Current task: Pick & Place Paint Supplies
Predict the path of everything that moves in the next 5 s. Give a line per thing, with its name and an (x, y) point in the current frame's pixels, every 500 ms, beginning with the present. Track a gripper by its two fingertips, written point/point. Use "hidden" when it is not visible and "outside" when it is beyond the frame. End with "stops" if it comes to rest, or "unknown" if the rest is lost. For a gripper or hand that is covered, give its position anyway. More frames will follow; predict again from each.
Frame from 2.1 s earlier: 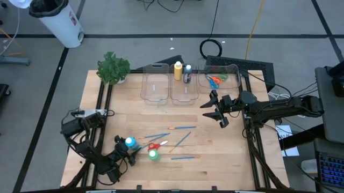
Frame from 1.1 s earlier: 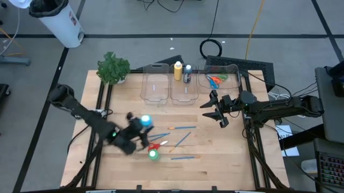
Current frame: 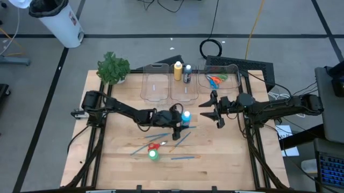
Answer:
light blue paint bottle: (186, 118) (192, 124) (192, 125) (192, 125) (191, 126) (192, 127) (192, 129) (193, 129) (207, 148) (222, 166) (201, 139)
robot's left gripper: (188, 120)/(189, 127) (191, 126)/(192, 133) (191, 126)/(192, 133) (191, 126)/(192, 133) (191, 126)/(192, 133) (190, 122)/(191, 132) (184, 121)/(184, 133) (164, 115)/(165, 126) (156, 110)/(159, 120) (156, 110)/(159, 120) (153, 110)/(154, 121)
robot's right gripper: (200, 113)/(199, 106) (197, 128)/(197, 118) (195, 125)/(195, 116) (194, 123)/(194, 118) (194, 125)/(194, 122) (197, 125)/(196, 121) (197, 126)/(197, 122) (198, 128)/(197, 124) (215, 151)/(211, 148) (229, 160)/(224, 158) (203, 141)/(201, 138)

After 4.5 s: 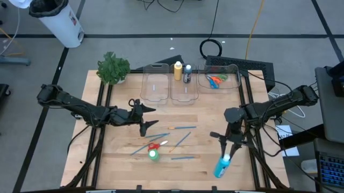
light blue paint bottle: (222, 166) (201, 139) (188, 107) (189, 85) (188, 85) (182, 88) (183, 89) (191, 91) stops
robot's left gripper: (156, 110)/(159, 120) (153, 110)/(154, 121) (146, 106)/(148, 118) stops
robot's right gripper: (229, 160)/(224, 158) (203, 141)/(201, 138) (193, 104)/(193, 99) (192, 76)/(193, 73) (190, 81)/(191, 78) (183, 84)/(184, 81) (184, 84)/(185, 81) (191, 86)/(192, 83) (191, 88)/(193, 83) (197, 83)/(199, 77) (205, 109)/(204, 103)

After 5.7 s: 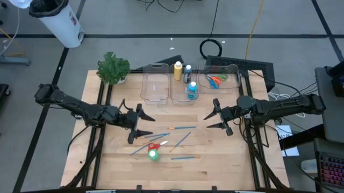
green paint bottle: (154, 155) (154, 155) (154, 155) (154, 155) (154, 155) (157, 152) (168, 146) (177, 140) (178, 126) (179, 121) (181, 142)
robot's left gripper: (156, 121)/(153, 133) (158, 134)/(156, 146) (157, 146)/(154, 159) (156, 150)/(154, 163) (156, 150)/(154, 160) (157, 148)/(156, 154) (168, 139)/(169, 143) (174, 132)/(175, 137) (173, 119)/(175, 124) (173, 111)/(176, 115) (179, 136)/(179, 141)

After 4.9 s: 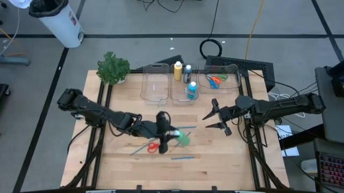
green paint bottle: (182, 138) (175, 157) (170, 157) (167, 145) (164, 132) (163, 123) (162, 118) stops
robot's left gripper: (179, 130)/(179, 136) (174, 152)/(173, 158) (167, 166)/(164, 171) (166, 142)/(166, 148) (164, 126)/(166, 131) (161, 117)/(165, 120) (160, 112)/(163, 114) stops

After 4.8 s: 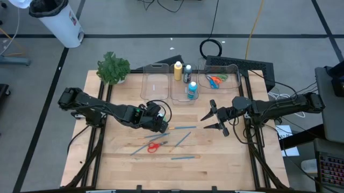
green paint bottle: (160, 117) (160, 117) (160, 118) (160, 118) (161, 119) (164, 120) (171, 120) (177, 120) (182, 114) (184, 102) (181, 91)
robot's left gripper: (160, 114)/(163, 116) (160, 114)/(163, 116) (160, 114)/(164, 117) (161, 114)/(164, 117) (161, 114)/(164, 118) (163, 113)/(165, 117) (171, 117)/(172, 122) (177, 117)/(178, 122) (179, 110)/(181, 115) (181, 95)/(183, 100) (178, 80)/(181, 84)

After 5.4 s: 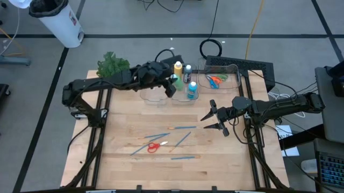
green paint bottle: (178, 83) (178, 85) (179, 88) (179, 91) stops
robot's left gripper: (174, 74)/(177, 77) (175, 76)/(178, 79) (178, 81)/(180, 84) (179, 84)/(182, 87) (179, 84)/(182, 87) (178, 83)/(182, 88) (179, 82)/(183, 88) (178, 78)/(182, 84) (176, 89)/(179, 96) (169, 125)/(170, 133) (156, 148)/(155, 157)

